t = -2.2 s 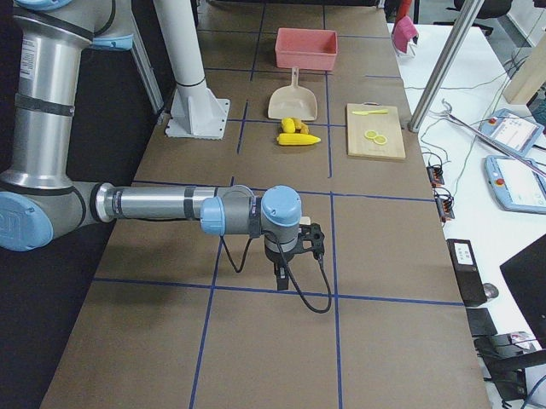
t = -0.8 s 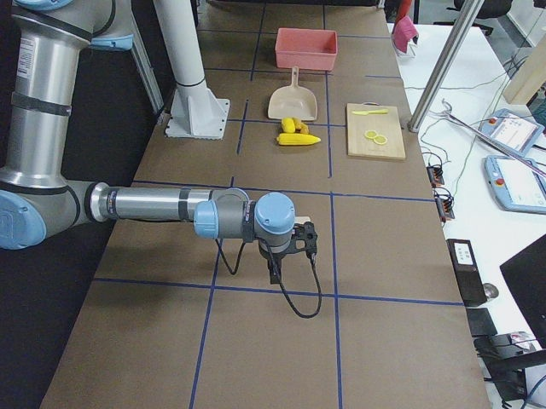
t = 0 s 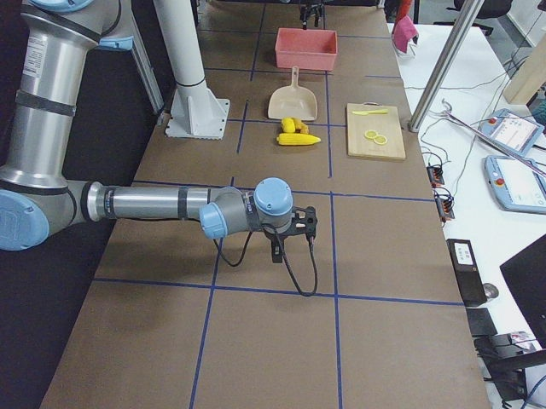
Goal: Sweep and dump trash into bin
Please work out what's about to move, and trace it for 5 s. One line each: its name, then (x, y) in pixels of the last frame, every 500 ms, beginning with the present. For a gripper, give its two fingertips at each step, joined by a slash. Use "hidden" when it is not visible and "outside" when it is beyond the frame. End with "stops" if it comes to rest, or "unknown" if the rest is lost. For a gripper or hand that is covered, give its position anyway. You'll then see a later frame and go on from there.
beige hand brush with black bristles: (278, 223) (278, 223) (278, 223) (278, 222) (278, 221) (281, 205) (284, 184) (287, 164) (287, 156) (284, 152) (282, 148)
robot's left gripper: (318, 28)/(307, 31) (314, 49)/(300, 51) (312, 60)/(297, 62) (311, 62)/(296, 64) (308, 66)/(293, 67) (308, 72)/(291, 73) (305, 76)/(288, 76) (304, 82)/(288, 82) (304, 83)/(296, 84) (307, 82)/(301, 83) (308, 83)/(302, 84)
robot's right gripper: (279, 227)/(279, 255) (267, 214)/(267, 238) (256, 207)/(256, 229) (251, 210)/(252, 230) (251, 216)/(251, 224) (254, 194)/(254, 200) (258, 178)/(258, 184) (263, 158)/(263, 164) (263, 148)/(263, 153) (262, 142)/(262, 148) (258, 142)/(258, 147)

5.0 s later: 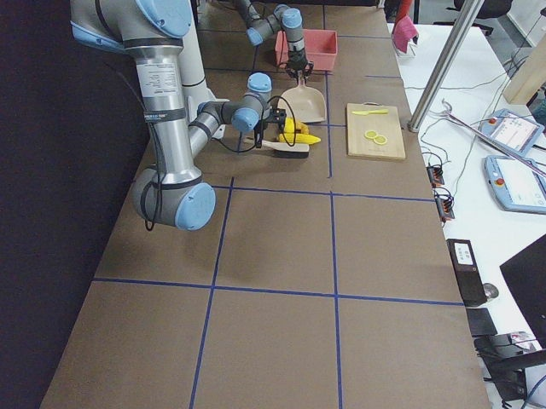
beige hand brush with black bristles: (282, 147) (282, 145) (284, 139) (287, 133) (289, 127) (294, 124) (299, 123) (300, 133) (298, 154) (295, 174) (293, 186)
beige dustpan: (302, 102) (300, 106) (299, 111) (298, 115) (297, 120) (300, 120) (304, 119) (309, 103) (314, 75) (320, 48) (325, 27)
yellow corn cob: (299, 139) (299, 139) (299, 136) (299, 132) (299, 129) (302, 128) (305, 128) (309, 112) (314, 83) (319, 54) (323, 33)
yellow toy potato: (288, 125) (288, 126) (287, 124) (286, 121) (285, 119) (287, 120) (289, 122) (294, 107) (302, 78) (309, 49) (315, 27)
orange-brown toy ginger: (301, 127) (301, 128) (303, 126) (306, 123) (308, 121) hidden hidden hidden hidden hidden (333, 28)
robot's left gripper: (308, 83)/(302, 84) (306, 87)/(300, 88) (302, 94)/(296, 95) (302, 100)/(296, 100) (302, 100)/(296, 101) (302, 102)/(296, 103) (303, 102)/(297, 103) (307, 96)/(300, 98) (312, 67)/(305, 68) (318, 34)/(312, 35) (327, 11)/(321, 12)
robot's right gripper: (258, 142)/(258, 147) (260, 140)/(259, 145) (260, 134)/(260, 138) (262, 126)/(262, 130) (262, 120)/(262, 125) (267, 117)/(267, 122) (271, 112)/(270, 117) (280, 121)/(278, 127) (274, 151)/(273, 157) (264, 175)/(264, 182) (261, 183)/(261, 189)

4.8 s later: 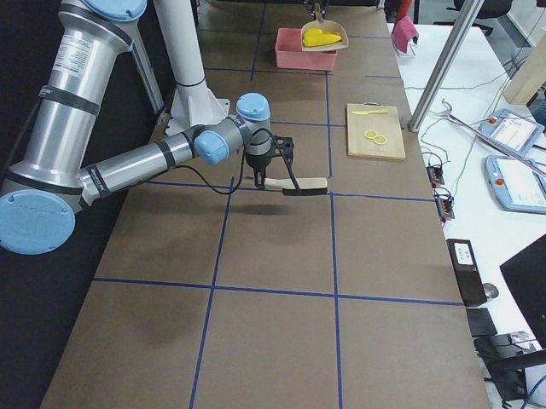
beige hand brush with black bristles: (293, 185) (293, 187) (292, 188) (292, 188) (292, 188) (291, 189) (291, 190) (290, 190) (290, 191) (290, 192) (289, 198)
beige dustpan: (323, 33) (326, 20) (324, 16) (322, 14) (319, 14) (316, 31) (313, 52) (308, 72) (300, 85) (291, 98) (289, 102)
yellow corn cob: (322, 39) (325, 27) (320, 38) (317, 46) hidden hidden hidden hidden hidden hidden hidden
yellow toy potato: (313, 33) (318, 20) (314, 21) (306, 28) (292, 42) (290, 45) (290, 45) (291, 45) hidden hidden hidden
orange-brown toy ginger: (331, 34) (335, 21) (332, 19) (324, 27) (313, 46) stops
robot's left gripper: (323, 21)/(317, 22) (330, 4)/(324, 6) outside outside outside outside (332, 25)/(326, 25) (313, 62)/(307, 62) (301, 81)/(295, 81) (299, 83)/(293, 83) (308, 77)/(293, 77)
robot's right gripper: (262, 181)/(262, 187) (261, 184)/(261, 190) (261, 185)/(260, 191) (260, 184)/(260, 191) (261, 184)/(260, 190) (260, 185)/(260, 191) (259, 185)/(259, 191) (259, 185)/(259, 192) (259, 186)/(259, 192) (259, 186)/(259, 193) (258, 192)/(258, 198)

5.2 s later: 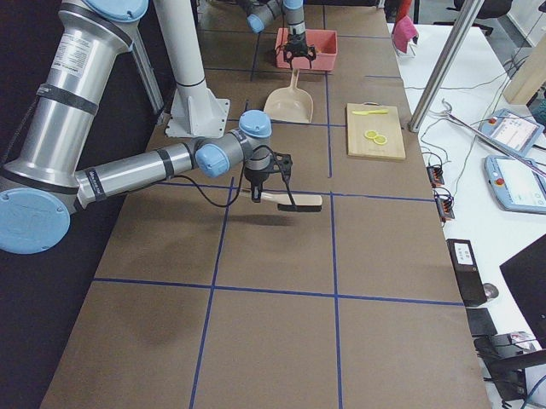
beige hand brush with black bristles: (288, 201) (283, 211) (281, 224) (280, 231) stops
robot's left gripper: (312, 70)/(295, 71) (320, 42)/(302, 45) (322, 25)/(306, 29) (324, 23)/(308, 27) (325, 21)/(309, 26) (328, 12)/(313, 17) (321, 1)/(313, 8) outside/(314, 6) outside/(312, 4) stops
robot's right gripper: (258, 195)/(258, 201) (254, 204)/(253, 210) (255, 217)/(255, 223) (253, 226)/(252, 232) (252, 225)/(252, 234) (257, 213)/(256, 236) (267, 217)/(266, 242) (268, 232)/(269, 259) (268, 242)/(269, 269) (267, 247)/(270, 274) (271, 250)/(275, 278)

